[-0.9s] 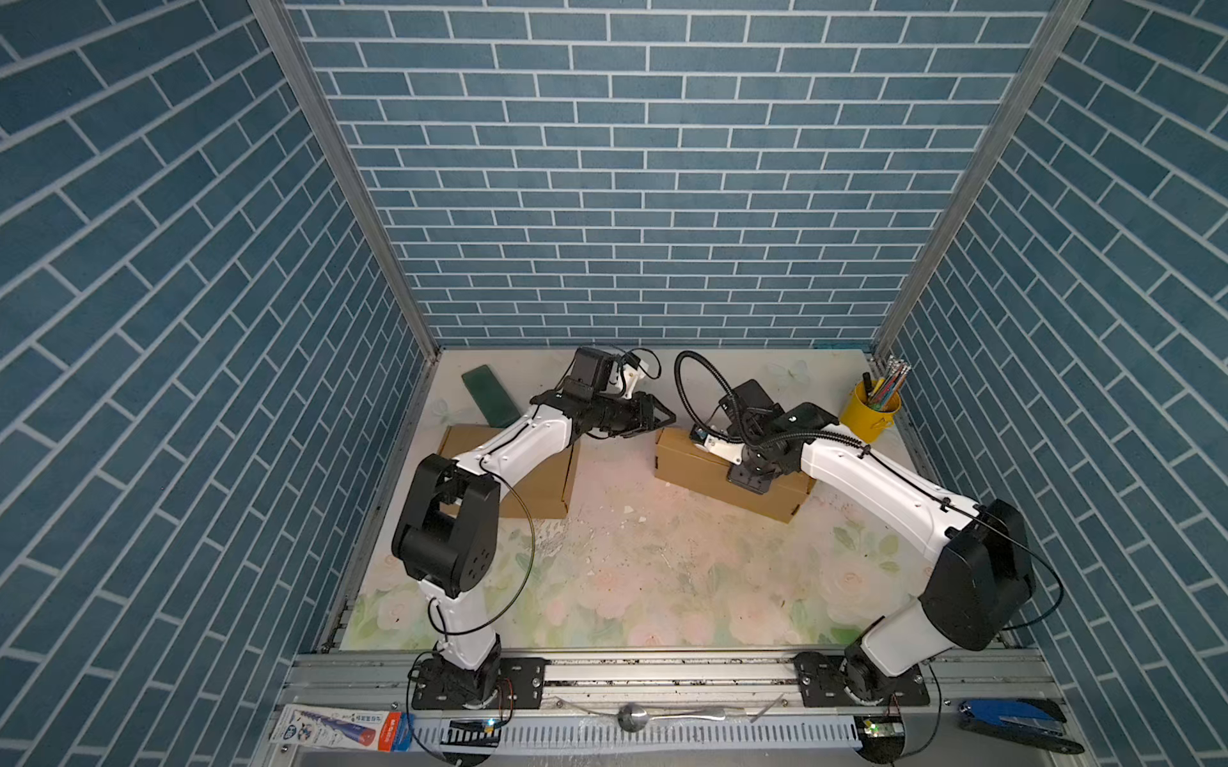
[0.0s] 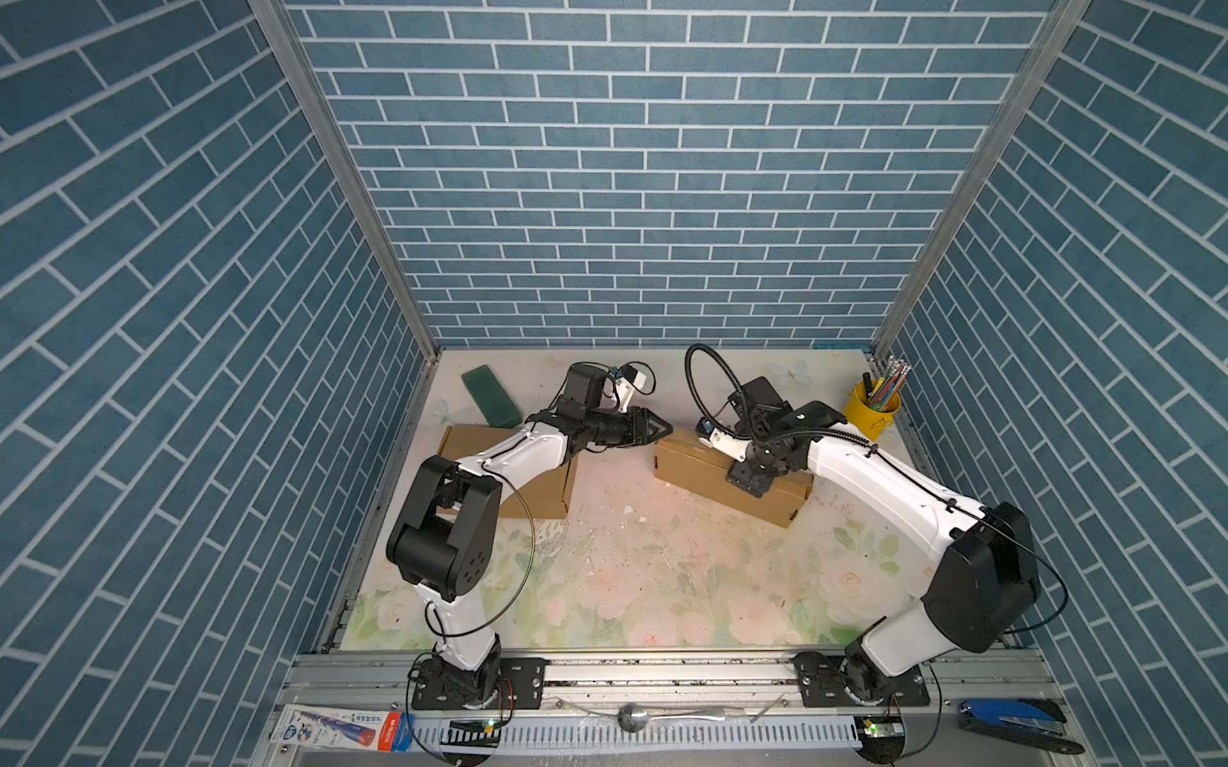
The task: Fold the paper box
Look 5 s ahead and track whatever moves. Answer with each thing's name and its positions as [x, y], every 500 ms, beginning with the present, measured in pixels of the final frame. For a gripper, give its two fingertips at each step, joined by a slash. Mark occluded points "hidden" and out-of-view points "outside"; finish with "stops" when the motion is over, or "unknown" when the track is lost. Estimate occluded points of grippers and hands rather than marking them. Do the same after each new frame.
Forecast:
brown cardboard box: [731, 476] [731, 476] [731, 476] [731, 476] [731, 476] [720, 495] [706, 522] [702, 512] [685, 472] stops
robot's left gripper: [659, 432]/[670, 430] [660, 431]/[670, 429] [660, 431]/[670, 429] [659, 433]/[670, 432] [659, 433]/[669, 432] [652, 448]/[664, 447] [616, 476]/[637, 475] [636, 482]/[657, 482] [604, 456]/[627, 452] [529, 436]/[567, 439] [475, 462]/[518, 461]
robot's right gripper: [738, 482]/[753, 451] [792, 435]/[828, 431] [799, 476]/[824, 491] [798, 491]/[814, 502] [801, 491]/[810, 497] [800, 496]/[815, 505] [795, 498]/[825, 517] [757, 518]/[783, 537] [750, 430]/[778, 448] [812, 431]/[852, 441] [846, 463]/[885, 476]

